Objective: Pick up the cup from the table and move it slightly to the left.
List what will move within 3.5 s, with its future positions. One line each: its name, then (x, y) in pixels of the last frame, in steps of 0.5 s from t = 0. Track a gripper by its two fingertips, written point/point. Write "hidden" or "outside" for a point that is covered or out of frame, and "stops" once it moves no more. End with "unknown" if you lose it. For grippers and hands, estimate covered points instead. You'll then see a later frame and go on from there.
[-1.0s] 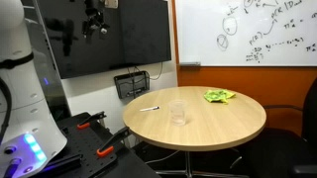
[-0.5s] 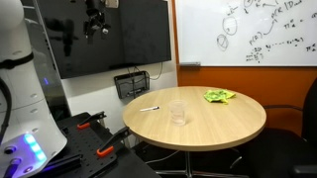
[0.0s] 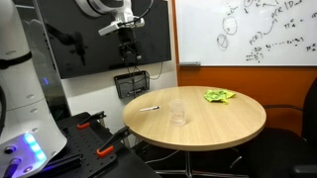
clear plastic cup: (178, 113) (178, 113) (178, 113) (178, 113) (175, 111) (163, 105) (156, 107) (155, 110)
black robot gripper: (127, 66)/(137, 64) (145, 84)/(156, 84) (162, 102)/(172, 103) (168, 105)/(174, 105) (168, 103)/(171, 103) (157, 98)/(159, 98) (152, 101)/(153, 101) (151, 103)/(153, 103)

